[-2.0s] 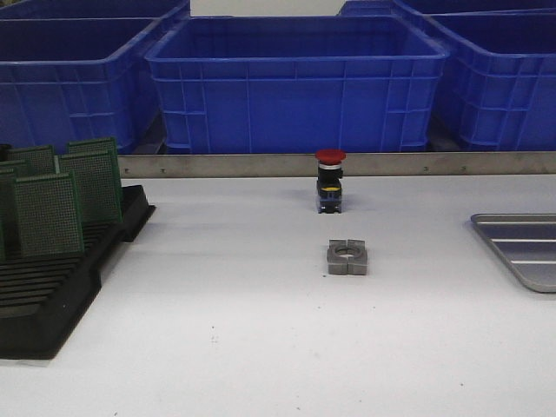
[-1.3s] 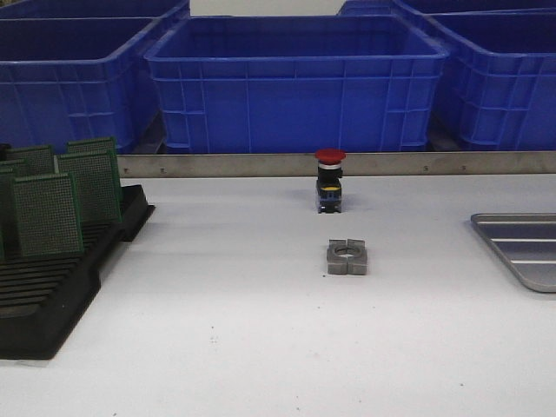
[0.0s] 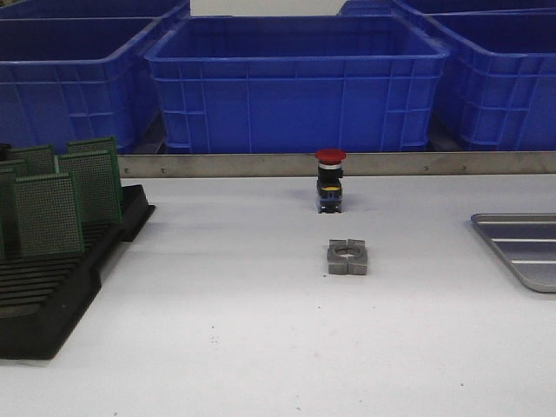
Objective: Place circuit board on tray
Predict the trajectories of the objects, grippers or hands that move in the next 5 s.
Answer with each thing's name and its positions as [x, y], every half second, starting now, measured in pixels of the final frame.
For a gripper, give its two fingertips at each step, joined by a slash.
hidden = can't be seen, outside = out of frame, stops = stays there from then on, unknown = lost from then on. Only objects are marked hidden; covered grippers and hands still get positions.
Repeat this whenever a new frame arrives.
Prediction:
green perforated circuit board: [49, 215] [49, 215] [49, 215] [49, 215] [49, 215] [49, 215] [43, 215] [42, 206] [97, 107] [193, 98] [234, 93]
robot's left gripper: outside outside outside [28, 110]/[7, 130] [33, 146]/[7, 169] [39, 190]/[13, 212] [31, 207]/[26, 211] [30, 197]/[29, 197] [85, 98]/[85, 99] [207, 91]/[207, 91] [217, 87]/[216, 87]

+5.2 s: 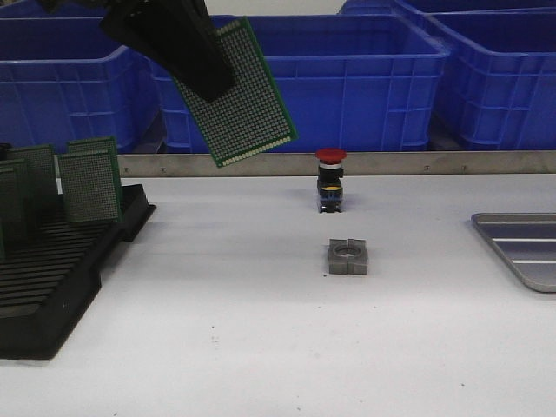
green perforated circuit board: [235, 92] [236, 90] [237, 90] [236, 90] [236, 90] [236, 90] [241, 91] [246, 92] [446, 54] [508, 160] [546, 229]
robot's left gripper: [218, 86]/[217, 87] [220, 85]/[219, 85] [220, 85]/[219, 85] [220, 85]/[219, 85] [220, 85]/[219, 85] [220, 85]/[219, 85] [222, 83]/[219, 86] [233, 74]/[208, 95] stops
robot's right gripper: outside outside outside [513, 35]/[529, 46] [347, 91]/[365, 90] [278, 102]/[294, 101] [279, 101]/[279, 101] [293, 100]/[293, 100] [487, 61]/[487, 62] outside outside

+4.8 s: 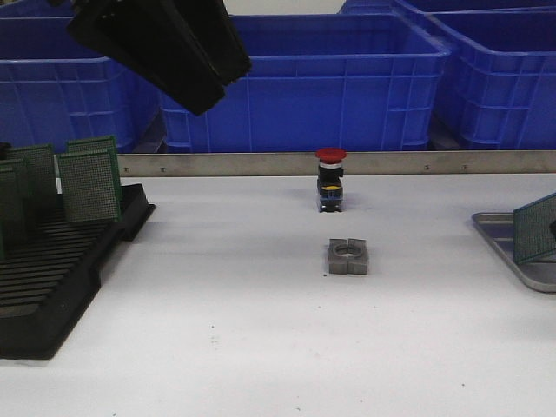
green perforated circuit board: [545, 224] [547, 237] [543, 245] [542, 248] stops
green perforated circuit board: [89, 187] [89, 187] [89, 187] [89, 187] [89, 187] [89, 187] [89, 187] [89, 187] [87, 188] [83, 189] [122, 112]
robot's left gripper: [233, 73]/[209, 95] [233, 73]/[209, 95] [233, 73]/[209, 95] [231, 75]/[206, 97] [82, 96]/[46, 125] [65, 94]/[42, 126] [82, 122]/[61, 154] [93, 147]/[74, 178] [83, 163]/[68, 186] [69, 178]/[69, 179] [84, 117]/[84, 117]

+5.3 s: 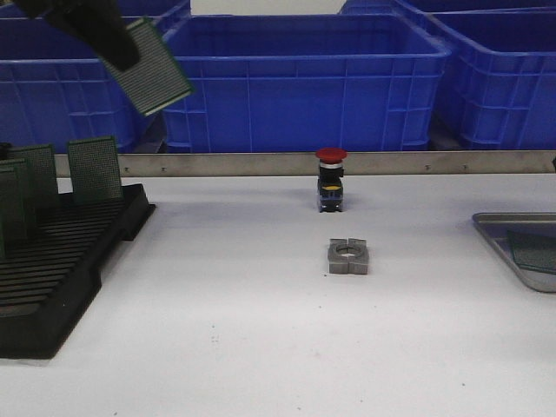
green perforated circuit board: [145, 66] [294, 36] [308, 63] [310, 65] [310, 65] [348, 64] [386, 63] [459, 67] [499, 129] [540, 191] [554, 229]
robot's left gripper: [133, 57]/[133, 57] [272, 28]/[272, 28] [288, 57]/[288, 57] [289, 59]/[289, 59] [289, 59]/[289, 59] [289, 59]/[289, 60] [289, 55]/[291, 64] stops
robot's right gripper: outside [538, 159]/outside [497, 61]/[504, 77] [402, 51]/[403, 55] [352, 70]/[360, 68] [337, 77]/[339, 78] [338, 78]/[338, 78] [481, 75]/[482, 76] outside outside outside

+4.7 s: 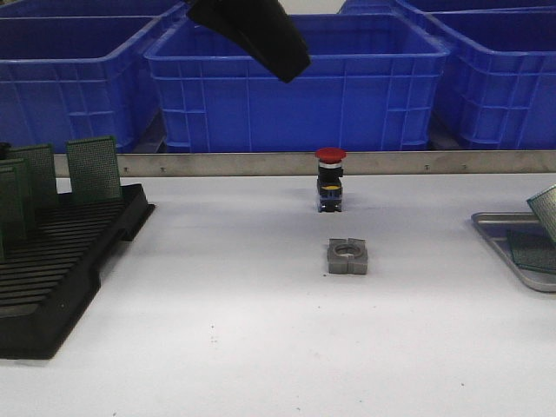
green perforated circuit board: [554, 216] [554, 238] [536, 251] stops
robot's left gripper: [289, 54]/[291, 65] [289, 54]/[291, 65] [289, 54]/[291, 65] [289, 54]/[291, 65] [281, 24]/[291, 30] outside outside outside outside outside outside

